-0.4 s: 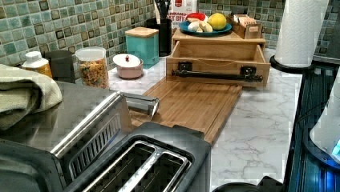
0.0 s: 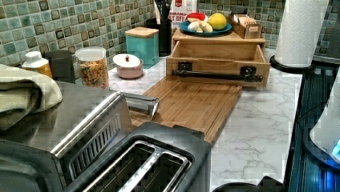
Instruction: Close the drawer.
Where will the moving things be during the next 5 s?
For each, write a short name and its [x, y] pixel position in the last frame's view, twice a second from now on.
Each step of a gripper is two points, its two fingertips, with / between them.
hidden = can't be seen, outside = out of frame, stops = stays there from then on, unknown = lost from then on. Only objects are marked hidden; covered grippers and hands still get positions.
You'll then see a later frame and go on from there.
wooden drawer with black handle: [218, 63] [218, 63] [218, 63] [218, 63] [218, 63] [218, 63] [218, 63] [218, 61] [218, 57] [218, 51] [218, 48]
robot gripper: [163, 20]/[165, 19] [166, 31]/[169, 30] [170, 43]/[172, 41] [173, 54]/[175, 53] [186, 69]/[187, 67] [200, 84]/[201, 82] [209, 92]/[210, 89] [208, 89]/[208, 86] [206, 85]/[207, 83] [208, 77]/[208, 75] [209, 72]/[210, 70]

